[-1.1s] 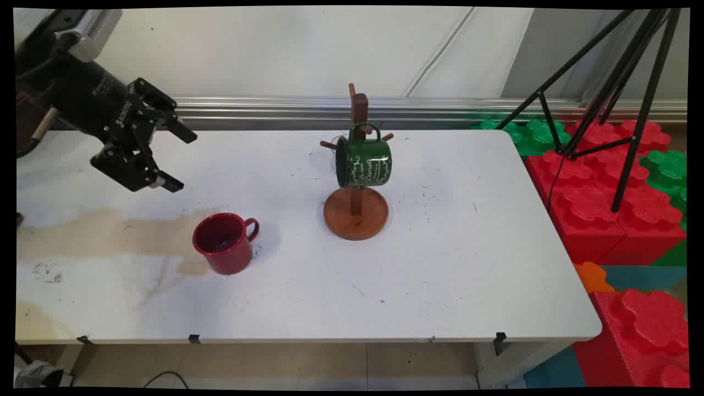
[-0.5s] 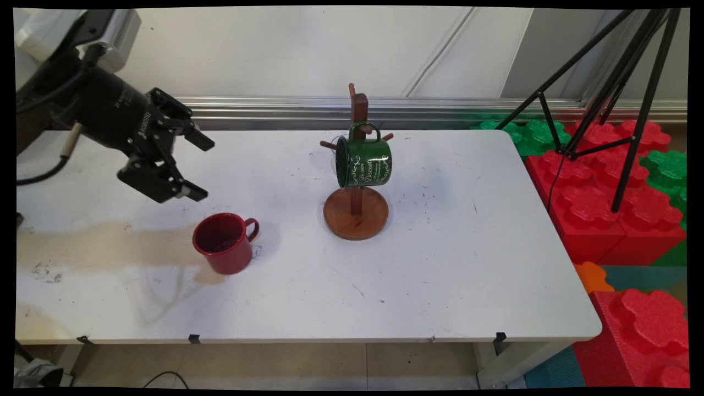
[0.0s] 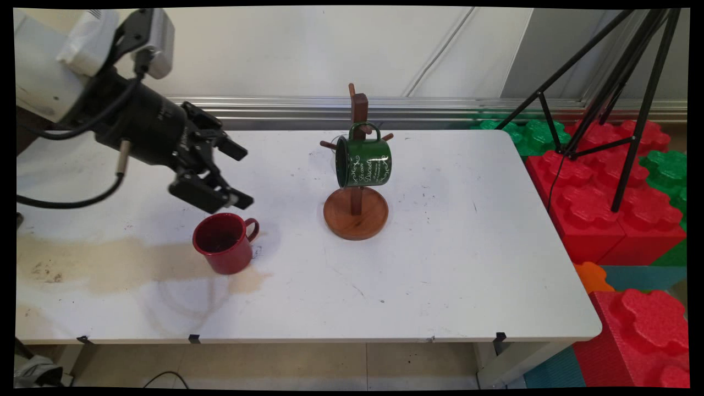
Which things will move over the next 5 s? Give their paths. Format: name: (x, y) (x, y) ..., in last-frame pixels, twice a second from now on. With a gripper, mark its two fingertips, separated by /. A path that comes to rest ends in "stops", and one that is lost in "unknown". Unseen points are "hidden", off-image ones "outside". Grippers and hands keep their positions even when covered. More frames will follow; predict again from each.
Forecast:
green mug: (364, 160) (364, 160) (364, 160) (364, 159) (365, 159) (366, 159) (368, 157) (379, 151) (380, 153) (363, 159) (325, 151)
robot gripper: (251, 201)/(245, 154) (288, 196)/(279, 158) (325, 190)/(313, 162) (360, 185)/(345, 166) (366, 182)/(352, 166) (372, 179)/(359, 167) (378, 175)/(367, 166) (381, 168)/(377, 162) (382, 172)/(377, 166) (365, 179)/(361, 173) (324, 172)/(322, 166)

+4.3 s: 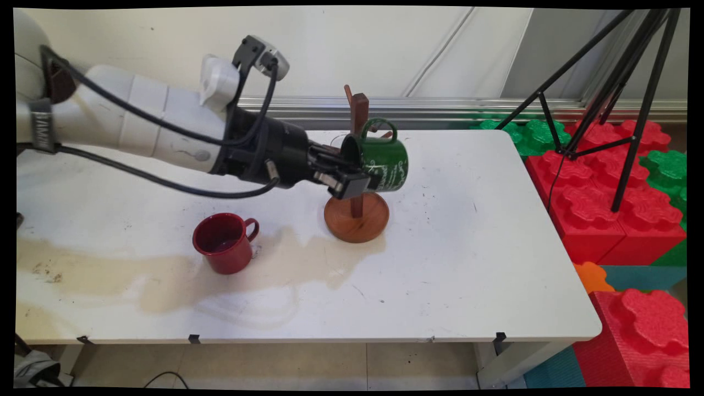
green mug: (376, 162) (338, 154) (299, 146) (272, 135) (262, 133) (259, 142) (259, 160) (259, 173) (262, 181) (262, 184) (261, 187)
robot gripper: (378, 181)/(374, 175) (338, 175)/(335, 168) (297, 168)/(296, 161) (268, 157)/(269, 150) (256, 152)/(259, 146) (252, 158)/(254, 153) (252, 174)/(254, 168) (253, 185)/(255, 180) (255, 192)/(258, 186) (256, 195)/(259, 189) (256, 198)/(259, 192)

